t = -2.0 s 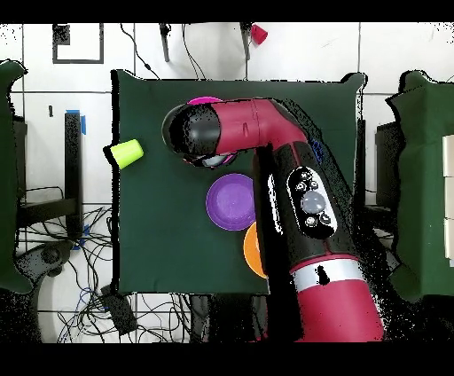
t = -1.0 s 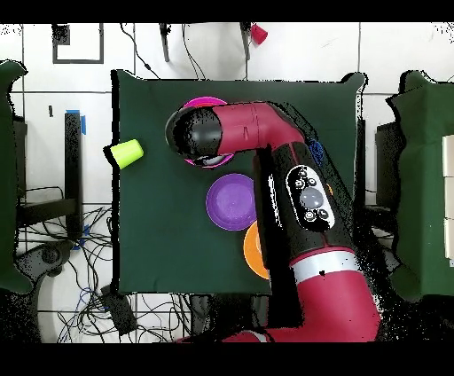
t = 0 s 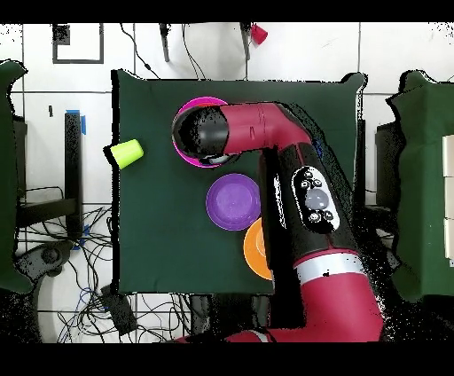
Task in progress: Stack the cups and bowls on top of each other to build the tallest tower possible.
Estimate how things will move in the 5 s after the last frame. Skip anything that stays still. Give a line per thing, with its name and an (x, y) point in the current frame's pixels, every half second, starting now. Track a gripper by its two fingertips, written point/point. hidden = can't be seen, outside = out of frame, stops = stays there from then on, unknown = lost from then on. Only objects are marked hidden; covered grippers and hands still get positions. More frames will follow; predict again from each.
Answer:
gripper: (204, 142)/(218, 135) (207, 133)/(221, 126) (208, 133)/(222, 126) (213, 133)/(226, 126) (213, 133)/(227, 126) (211, 135)/(225, 128) (208, 137)/(222, 131) (210, 140)/(224, 133) (216, 138)/(230, 131) (216, 137)/(230, 131) (209, 148)/(222, 143)

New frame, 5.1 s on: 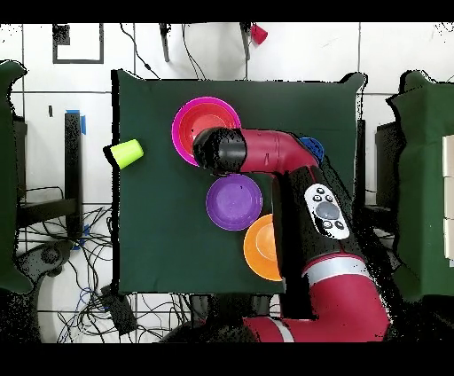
gripper: (208, 151)/(221, 146) (205, 160)/(218, 156) (197, 162)/(211, 159) (196, 162)/(209, 159) (195, 162)/(209, 159) (191, 160)/(205, 156) (191, 149)/(204, 146) (193, 142)/(207, 138) (192, 137)/(207, 133) stops

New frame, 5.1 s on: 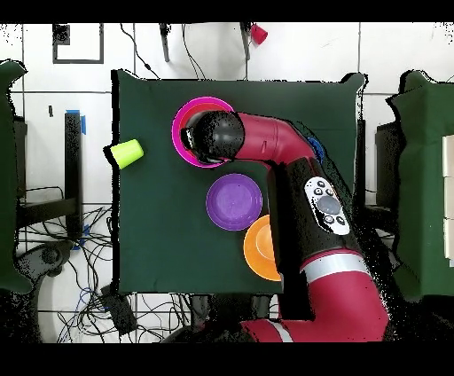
gripper: (194, 135)/(209, 131) (197, 136)/(211, 132) (198, 142)/(213, 138) (197, 147)/(211, 143) (198, 148)/(211, 144) (199, 150)/(213, 146) (198, 151)/(212, 147) (194, 150)/(208, 146) stops

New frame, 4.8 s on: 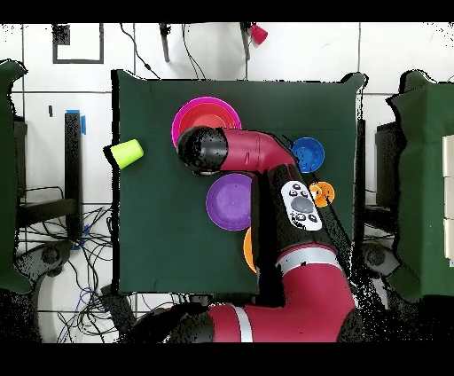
gripper: (193, 151)/(207, 147) (191, 151)/(205, 147) (188, 143)/(202, 139) (186, 133)/(199, 130) (179, 133)/(193, 130) (178, 131)/(192, 128) (181, 128)/(196, 124) (198, 128)/(213, 124) (220, 134)/(237, 131) (235, 156)/(253, 152) (242, 189)/(260, 187)

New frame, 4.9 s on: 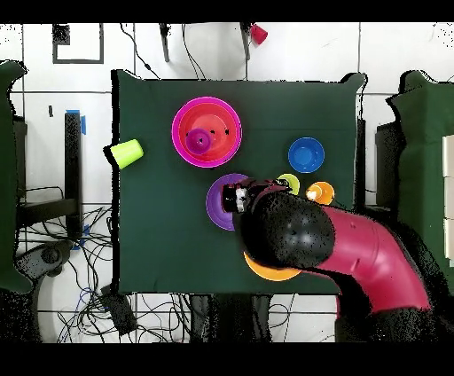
gripper: (240, 185)/(259, 183) (246, 207)/(264, 207) (201, 220)/(220, 218) (199, 218)/(217, 216) (211, 215)/(229, 214) (217, 221)/(233, 219) (222, 230)/(238, 228) (214, 219)/(230, 217) (205, 227)/(220, 225) (213, 233)/(228, 232) (224, 236)/(237, 235)

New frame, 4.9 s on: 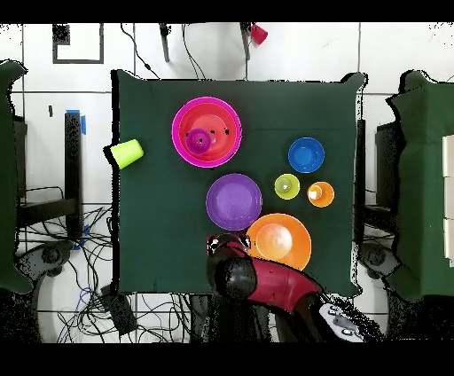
orange bowl: (277, 247) (277, 247) (276, 245) (276, 235) stops
gripper: (221, 234)/(235, 233) (240, 231)/(253, 231) (250, 217)/(263, 217) (244, 205)/(257, 204) (236, 201)/(250, 200) (238, 192)/(252, 190) (241, 186)/(255, 184) (235, 185)/(249, 182) (247, 183)/(263, 180) (278, 173)/(294, 170) (308, 169)/(325, 168)

